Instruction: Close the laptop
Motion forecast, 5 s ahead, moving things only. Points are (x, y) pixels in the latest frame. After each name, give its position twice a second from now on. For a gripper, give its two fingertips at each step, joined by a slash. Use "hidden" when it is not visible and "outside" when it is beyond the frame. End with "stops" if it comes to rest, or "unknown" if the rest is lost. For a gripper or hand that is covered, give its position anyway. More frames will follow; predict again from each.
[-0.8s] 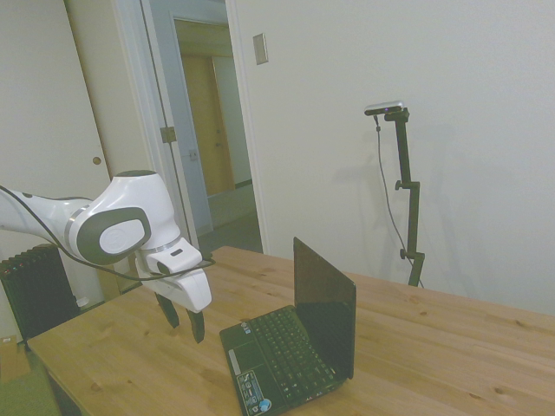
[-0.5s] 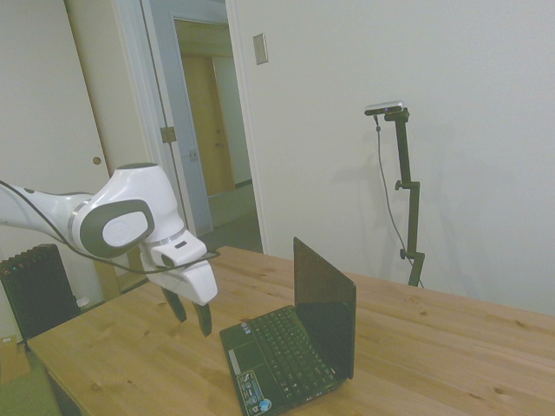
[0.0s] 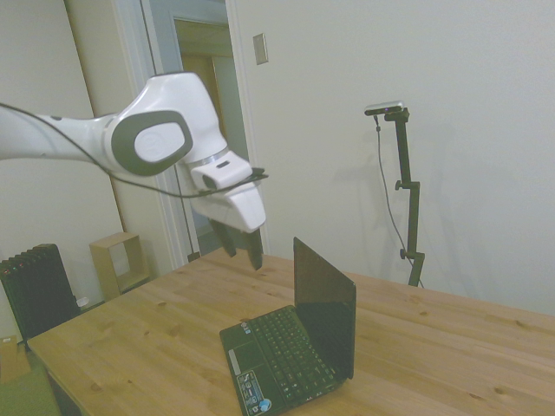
black laptop: (292, 335) (292, 335) (292, 335) (292, 335) (292, 335) (292, 335) (292, 335) (292, 335) (287, 343) (281, 352) (280, 359)
gripper: (254, 266)/(231, 255) (327, 239)/(301, 229) (381, 250)/(353, 236) (369, 270)/(347, 253) (349, 284)/(331, 265) (343, 282)/(331, 268) (345, 286)/(337, 278) (331, 276)/(331, 276) (305, 271)/(305, 271) (267, 282)/(267, 282) (230, 337)/(230, 337)

